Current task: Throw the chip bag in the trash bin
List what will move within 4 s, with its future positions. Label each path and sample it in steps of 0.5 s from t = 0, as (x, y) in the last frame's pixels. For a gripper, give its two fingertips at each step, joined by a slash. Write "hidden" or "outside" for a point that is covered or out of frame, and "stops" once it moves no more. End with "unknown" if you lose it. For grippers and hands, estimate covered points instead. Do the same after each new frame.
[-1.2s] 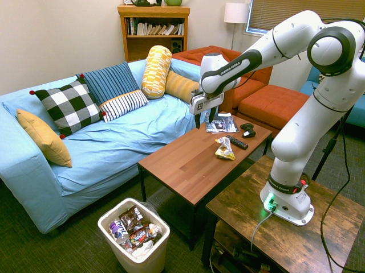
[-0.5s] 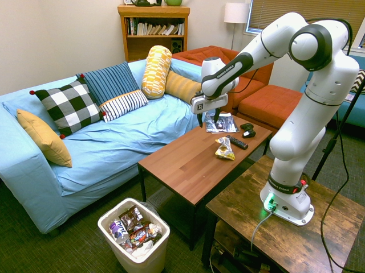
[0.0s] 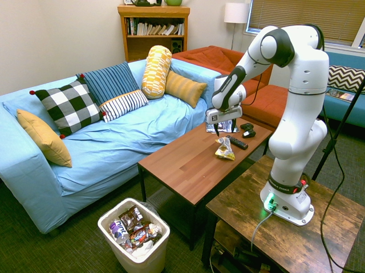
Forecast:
yellow and silver chip bag: (225, 149) (225, 148) (225, 149) (226, 148) (218, 144) (188, 137) (160, 170) (148, 204) (140, 217)
robot gripper: (218, 136)/(232, 133) (218, 146)/(231, 142) (218, 149)/(230, 145) (219, 147)/(227, 144) (212, 143)/(216, 141) (182, 136)/(185, 134) (153, 170)/(156, 167) (136, 205)/(140, 202) (129, 218)/(133, 214)

